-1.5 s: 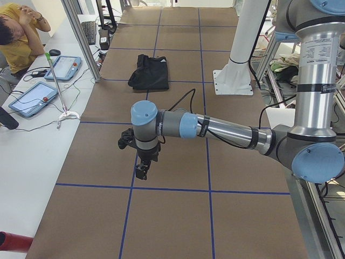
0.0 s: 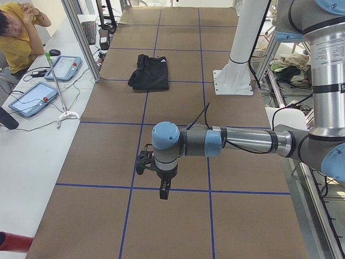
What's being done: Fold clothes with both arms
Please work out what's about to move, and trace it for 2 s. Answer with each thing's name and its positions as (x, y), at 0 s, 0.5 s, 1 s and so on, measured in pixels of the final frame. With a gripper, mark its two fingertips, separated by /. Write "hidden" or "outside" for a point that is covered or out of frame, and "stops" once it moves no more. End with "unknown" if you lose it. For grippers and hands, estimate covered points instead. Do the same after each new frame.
robot's left gripper: (166, 197)/(170, 177) (161, 192)/(166, 173) (159, 191)/(165, 172) stops

